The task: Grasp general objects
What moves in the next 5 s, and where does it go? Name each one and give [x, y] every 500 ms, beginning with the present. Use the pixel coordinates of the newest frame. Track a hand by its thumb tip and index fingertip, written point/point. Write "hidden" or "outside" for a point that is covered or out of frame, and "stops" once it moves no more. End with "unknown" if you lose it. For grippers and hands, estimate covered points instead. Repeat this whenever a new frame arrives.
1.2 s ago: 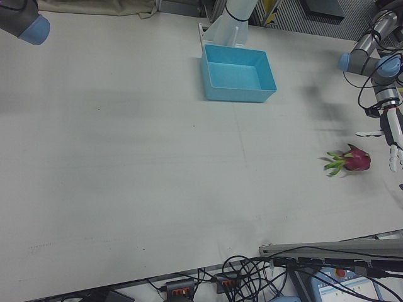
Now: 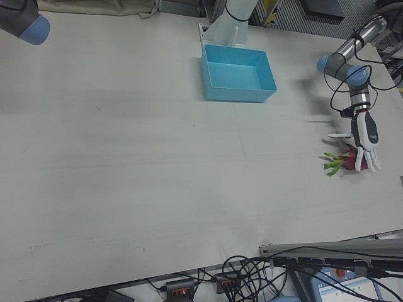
white five-fingered robot hand: [329, 135]/[358, 171] [332, 137]/[362, 173] [334, 139]/[365, 175] [333, 145]/[365, 180] [334, 147]/[366, 182] [336, 147]/[368, 182] [336, 147]/[367, 183] [335, 148]/[365, 183] [336, 151]/[360, 178] [337, 153]/[354, 172] [336, 153]/[348, 165]

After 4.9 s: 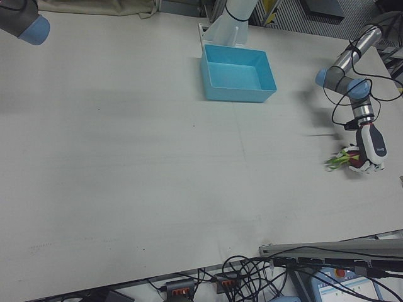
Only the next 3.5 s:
red dragon fruit with green leaves: [352, 160] [336, 142] [321, 125] [305, 107] [291, 91] [277, 77] [259, 75] [241, 74]
white five-fingered robot hand: [338, 155]/[349, 167] [324, 136]/[332, 150] [311, 117]/[314, 133] [297, 98]/[296, 117] [286, 88]/[283, 103] [275, 78]/[270, 89] [260, 64]/[255, 80] [245, 51]/[240, 72]

